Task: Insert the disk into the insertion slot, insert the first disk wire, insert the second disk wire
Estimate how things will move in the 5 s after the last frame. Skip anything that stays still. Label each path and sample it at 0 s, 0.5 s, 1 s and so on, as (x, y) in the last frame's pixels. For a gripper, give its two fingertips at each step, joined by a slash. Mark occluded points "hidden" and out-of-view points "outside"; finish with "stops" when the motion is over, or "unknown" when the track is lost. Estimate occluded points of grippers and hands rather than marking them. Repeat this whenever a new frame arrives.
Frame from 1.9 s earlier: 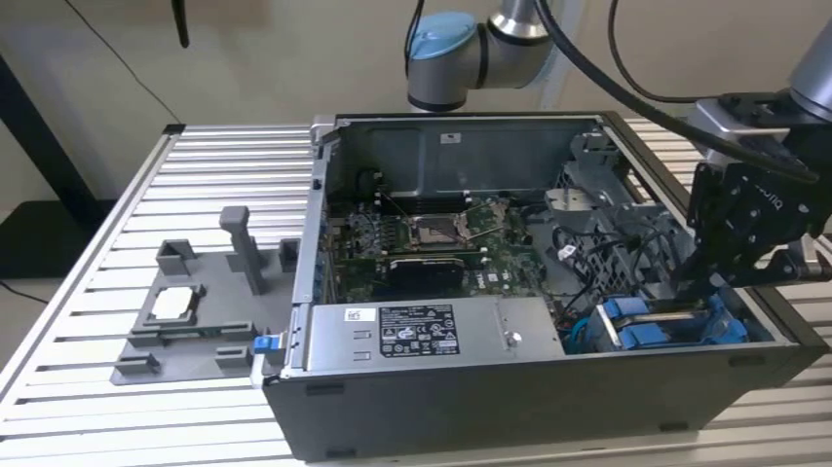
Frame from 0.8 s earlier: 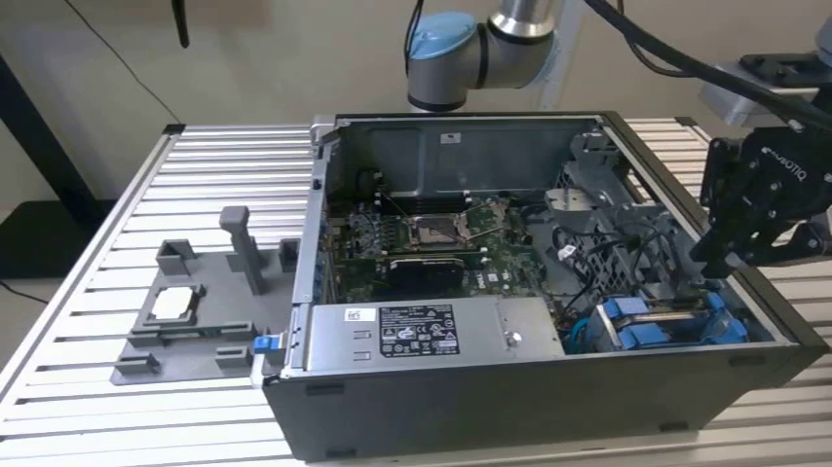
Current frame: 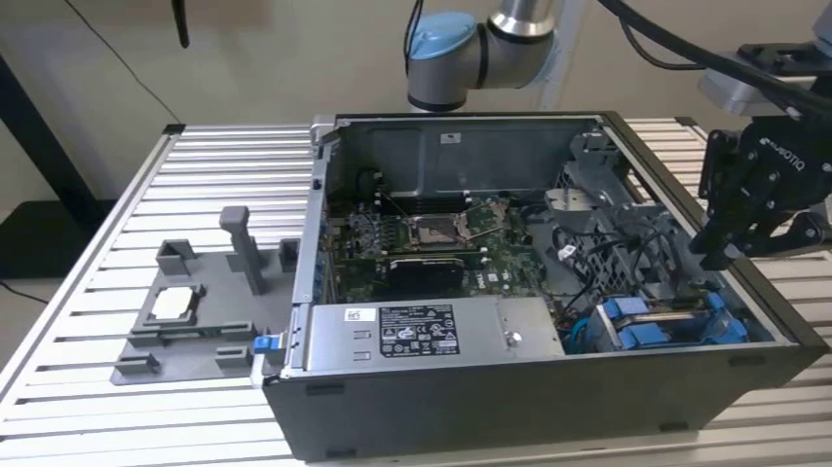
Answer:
gripper: (697, 249)/(707, 264) (687, 237)/(697, 251) (690, 230)/(700, 244) (686, 228)/(696, 242) (672, 229)/(681, 242) (658, 228)/(667, 242) (647, 224)/(655, 237) (646, 224)/(655, 237) (645, 224)/(654, 237) (640, 226)/(649, 239) (636, 227)/(645, 240)

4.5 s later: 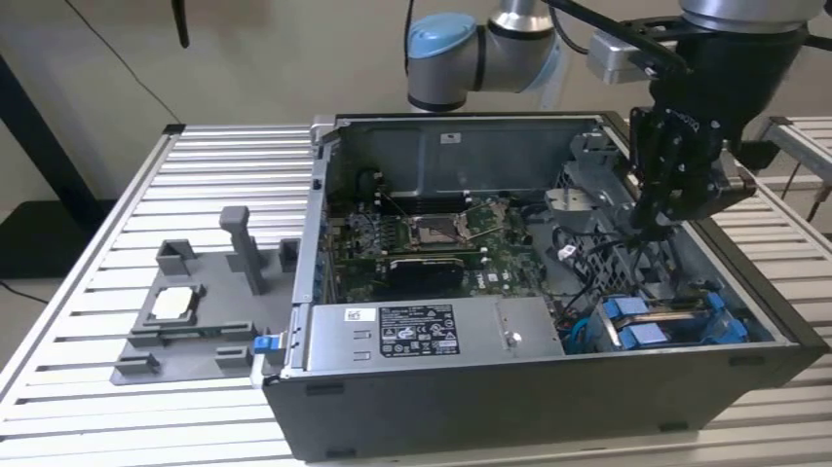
gripper: (640, 226)/(649, 239) (636, 227)/(645, 240) (635, 230)/(644, 243) (631, 232)/(640, 244) (630, 232)/(640, 244) (627, 233)/(638, 244) (622, 233)/(632, 244) stops

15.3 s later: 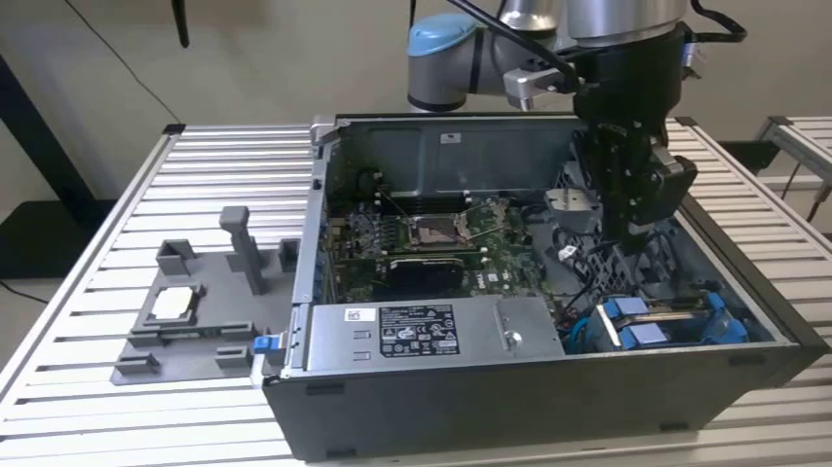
gripper: (614, 237)/(631, 252) (616, 240)/(627, 249) (616, 238)/(626, 248) (615, 238)/(626, 248) (619, 242)/(623, 245) (620, 242)/(623, 245) (618, 243)/(626, 250) (618, 244)/(626, 252) (621, 247)/(624, 250) (624, 253)/(628, 256) (630, 260)/(633, 263)

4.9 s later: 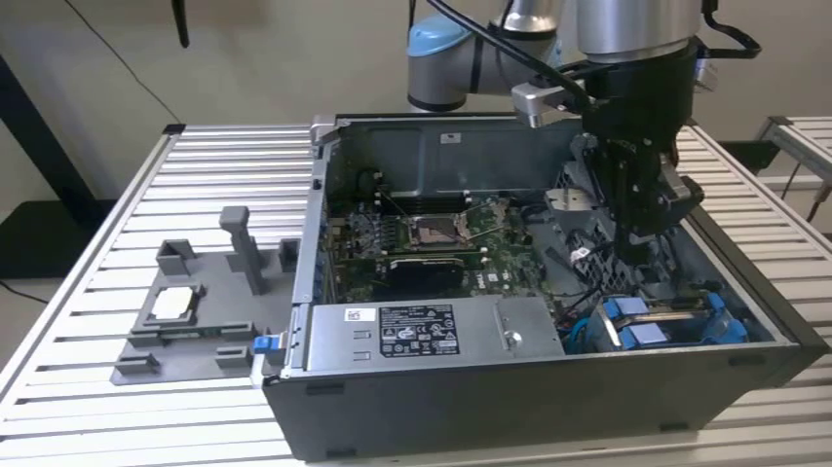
black disk cable: (601, 257) (604, 259) (605, 261) (604, 261) (603, 261) (604, 261) (605, 262) (608, 264) (611, 266) (614, 268) (616, 270)
gripper: (628, 258)/(632, 261) (636, 264)/(639, 268) (638, 261)/(642, 264) (633, 252)/(636, 256) (632, 255)/(635, 259) (634, 260)/(637, 264) (638, 266)/(641, 270) (644, 272)/(647, 276) (647, 277)/(650, 281) (655, 280)/(658, 285) (658, 282)/(661, 287)

